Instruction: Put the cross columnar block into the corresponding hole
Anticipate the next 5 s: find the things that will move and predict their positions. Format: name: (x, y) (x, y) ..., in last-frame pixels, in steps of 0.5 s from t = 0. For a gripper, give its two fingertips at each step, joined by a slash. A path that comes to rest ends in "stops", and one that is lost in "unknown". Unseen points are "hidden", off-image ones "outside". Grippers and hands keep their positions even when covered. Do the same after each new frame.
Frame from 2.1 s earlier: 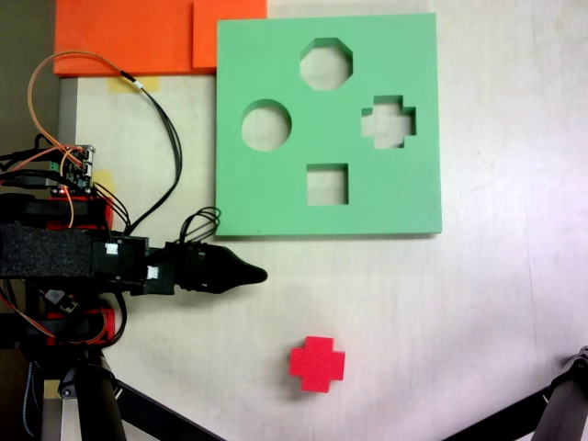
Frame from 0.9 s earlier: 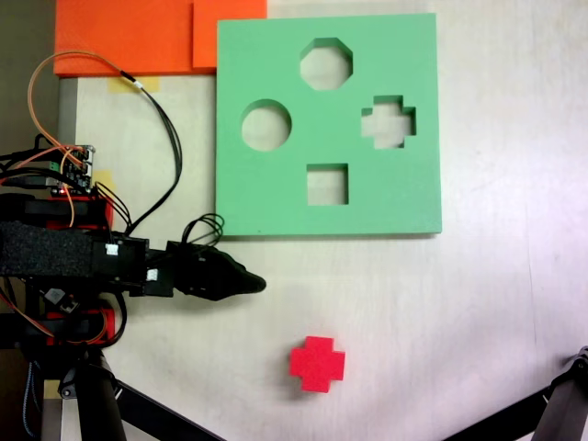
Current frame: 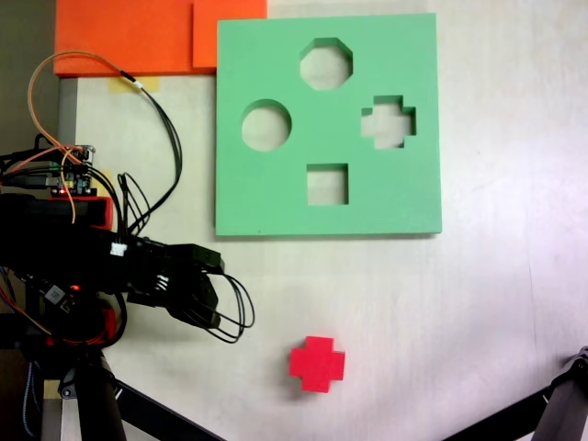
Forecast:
red cross-shaped block: (317, 365) (317, 365) (317, 365) (317, 365) (317, 365) (318, 360) (318, 358) (318, 332) (329, 226) (340, 153) (375, 125)
gripper: (238, 311)/(205, 275) (281, 354)/(212, 273) (332, 380)/(266, 296) (351, 394)/(290, 312) (353, 392)/(292, 314) (343, 377)/(301, 323) (332, 375)/(293, 323) (344, 359)/(302, 310) (345, 205)/(287, 178) (364, 146)/(305, 127) (407, 131)/(350, 111)

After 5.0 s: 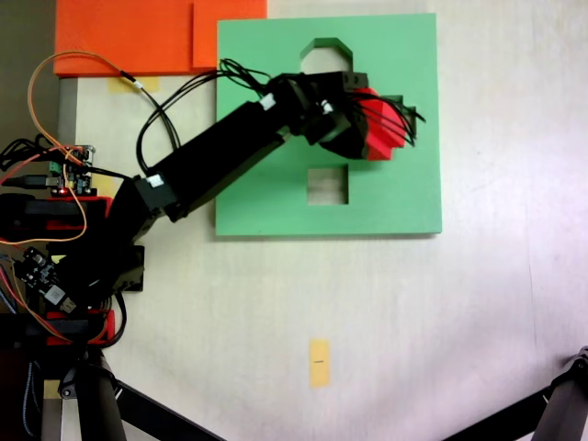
red cross-shaped block: (375, 125) (378, 123) (379, 117) (383, 115) (386, 114) (388, 115) stops
gripper: (407, 131)/(350, 111) (406, 123)/(349, 105) (407, 118)/(350, 102) (412, 115)/(355, 100) (418, 114)/(360, 98) (417, 112)/(360, 98) (424, 117)/(368, 102) (435, 129)/(377, 111) (428, 120)/(324, 96) (339, 231)/(271, 213) (277, 269)/(242, 265)

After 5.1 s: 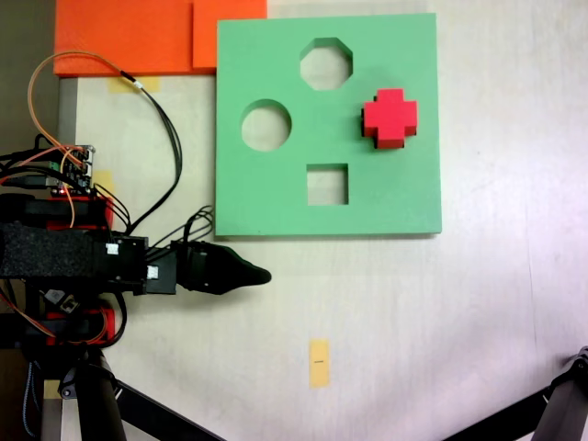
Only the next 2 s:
gripper: (275, 266)/(242, 264) (265, 268)/(230, 265) stops

